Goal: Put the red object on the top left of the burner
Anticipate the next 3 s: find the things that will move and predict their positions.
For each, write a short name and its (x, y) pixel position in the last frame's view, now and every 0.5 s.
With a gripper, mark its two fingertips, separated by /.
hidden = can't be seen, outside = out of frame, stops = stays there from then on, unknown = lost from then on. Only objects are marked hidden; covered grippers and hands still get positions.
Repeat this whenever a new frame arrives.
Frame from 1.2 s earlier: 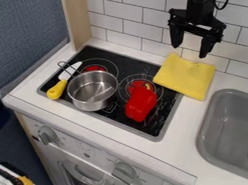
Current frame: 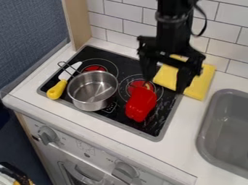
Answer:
red bell pepper: (141, 103) (141, 103) (141, 103) (141, 104) (128, 91) (112, 73) (96, 56)
black robot gripper: (148, 81)/(179, 93) (131, 94)/(164, 108) (122, 107)/(153, 121) (121, 115)/(150, 126) (111, 102)/(138, 110) (98, 85)/(122, 89) (86, 67)/(107, 68)

